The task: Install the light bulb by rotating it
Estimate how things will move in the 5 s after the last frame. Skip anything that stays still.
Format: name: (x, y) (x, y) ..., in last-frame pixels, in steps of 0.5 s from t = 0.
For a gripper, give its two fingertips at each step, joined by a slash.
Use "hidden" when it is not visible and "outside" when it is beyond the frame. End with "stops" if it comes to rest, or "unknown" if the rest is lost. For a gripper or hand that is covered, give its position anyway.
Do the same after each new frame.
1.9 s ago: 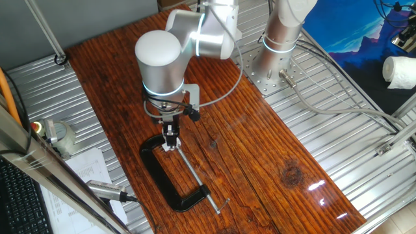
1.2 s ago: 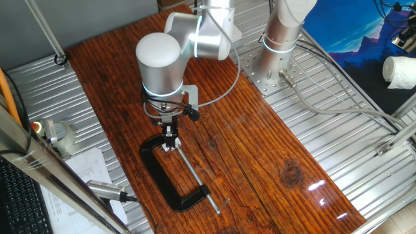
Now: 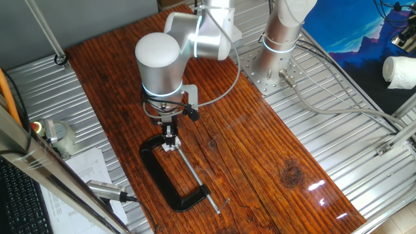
gripper: (172, 129)/(172, 144) (172, 130)/(172, 142) (173, 130)/(171, 142) (173, 130)/(170, 142) (174, 131)/(170, 141) (175, 131)/(169, 141) (175, 131)/(167, 140) (176, 132)/(166, 140) (176, 132)/(166, 139) (176, 133)/(165, 138) (176, 134)/(164, 137)

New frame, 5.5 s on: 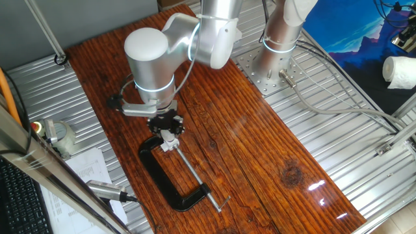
gripper: (175, 136)/(162, 135) (174, 137)/(162, 134) (173, 138)/(163, 132) (172, 139)/(164, 131) (172, 139)/(165, 131) (171, 139)/(165, 131) (172, 139)/(164, 130) (175, 140)/(162, 126) (178, 139)/(161, 127) (180, 135)/(158, 131) (179, 130)/(158, 136)

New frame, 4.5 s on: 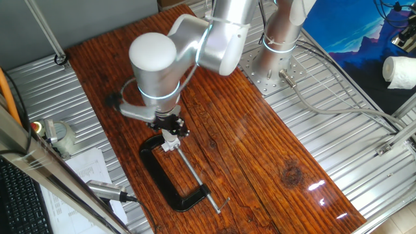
gripper: (180, 136)/(158, 130) (180, 131)/(157, 135) (177, 127)/(159, 140) (175, 125)/(162, 142) (173, 128)/(164, 142) (174, 126)/(162, 144) (174, 126)/(162, 144) (175, 125)/(163, 143) stops

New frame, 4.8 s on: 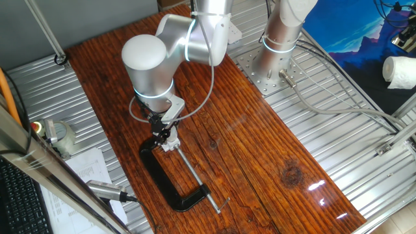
gripper: (175, 129)/(165, 142) (175, 130)/(166, 140) (174, 130)/(166, 140) (175, 131)/(166, 139) (175, 131)/(165, 139) (176, 132)/(165, 138) (176, 133)/(164, 137) (177, 134)/(164, 136) (176, 135)/(164, 134) stops

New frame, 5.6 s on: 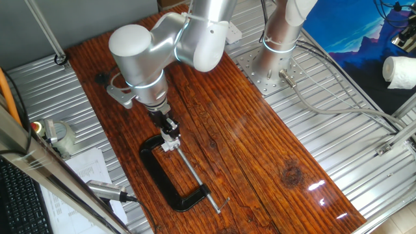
gripper: (174, 138)/(165, 131) (173, 139)/(166, 131) (173, 140)/(167, 130) (172, 140)/(168, 130) (172, 140)/(168, 130) (174, 142)/(166, 127) (178, 141)/(162, 121) (180, 135)/(161, 126) (182, 129)/(159, 130) (180, 125)/(160, 135) (178, 124)/(162, 139)

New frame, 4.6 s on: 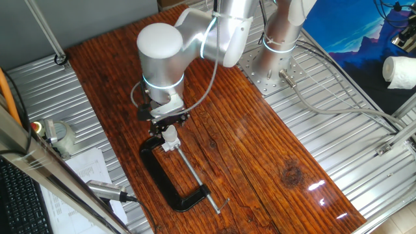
gripper: (180, 125)/(160, 135) (178, 124)/(162, 139) (178, 126)/(164, 143) (178, 126)/(164, 142) (178, 126)/(164, 142) (177, 127)/(164, 142) stops

